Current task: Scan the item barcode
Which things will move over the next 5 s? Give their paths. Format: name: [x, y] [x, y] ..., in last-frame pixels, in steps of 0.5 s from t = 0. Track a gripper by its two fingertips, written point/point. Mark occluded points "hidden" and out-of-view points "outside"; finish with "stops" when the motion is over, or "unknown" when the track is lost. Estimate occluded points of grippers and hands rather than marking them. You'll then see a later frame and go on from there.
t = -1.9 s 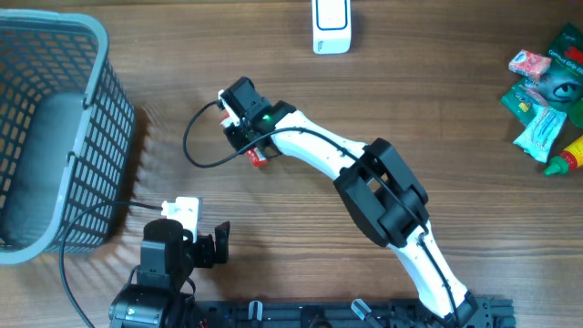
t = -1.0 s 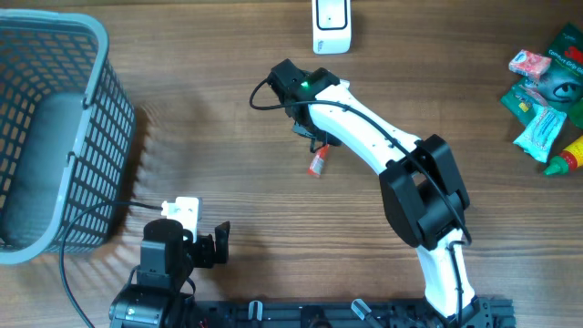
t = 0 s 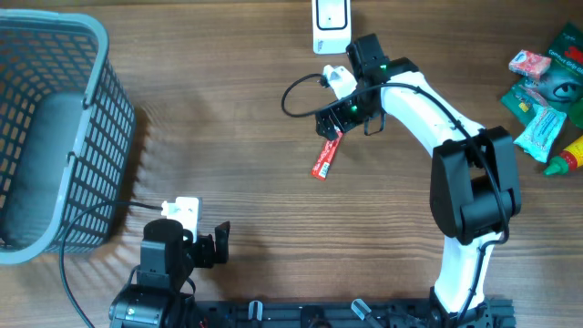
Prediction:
red stick sachet: [330, 150] [330, 150] [325, 155] [325, 153] [325, 152] [328, 149] [325, 140] [361, 97] [368, 87] [339, 69] [343, 37]
robot's right gripper: [319, 131]/[348, 112] [327, 141]/[345, 118] [330, 141]/[340, 127] [323, 142]/[346, 120] [322, 144]/[341, 120] [332, 137]/[333, 136] [339, 121]/[342, 120] [392, 92]/[397, 93] [402, 81]/[407, 82] [362, 57]/[367, 55] [362, 29]/[368, 27]

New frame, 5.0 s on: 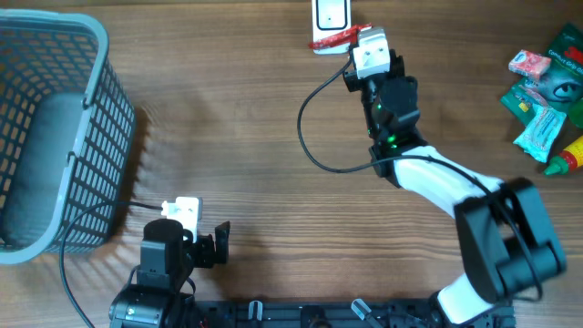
red stick sachet: [343, 37] [355, 3] hidden hidden hidden hidden [501, 87] stops
light teal wipes pack: [541, 132] [541, 132] [541, 132] [541, 132] [541, 132] [541, 132] [549, 139] stops
robot's right gripper: [362, 29]/[368, 27] outside outside outside outside [454, 25]/[458, 24] [517, 94]/[554, 105] outside [563, 132]/outside [493, 300]/outside outside/[563, 324]

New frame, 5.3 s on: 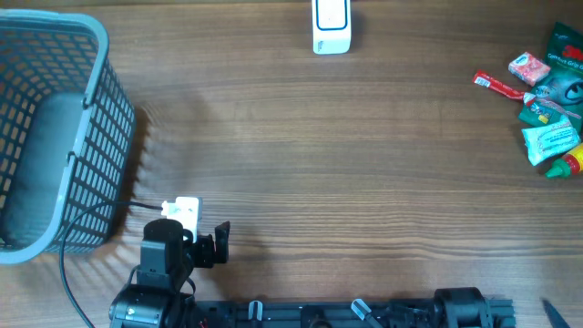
robot's left gripper: [183, 221]/[226, 225] [183, 221]/[226, 225] [183, 221]/[226, 225] [183, 221]/[226, 225] [183, 221]/[226, 225] [183, 221]/[226, 225] [185, 204]/[229, 210] [152, 171]/[203, 174] stops
robot's right gripper: outside/[548, 300] [397, 201]/[450, 168] [392, 187]/[444, 155] [396, 179]/[446, 156] [413, 169]/[457, 166] stops

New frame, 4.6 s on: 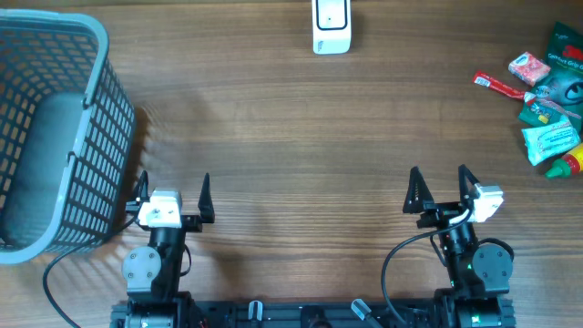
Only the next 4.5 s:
robot's right gripper: [414, 169]/[458, 166] [415, 169]/[459, 166] [409, 173]/[457, 167] [404, 178]/[450, 171] [404, 178]/[450, 172] [413, 171]/[464, 164] stops

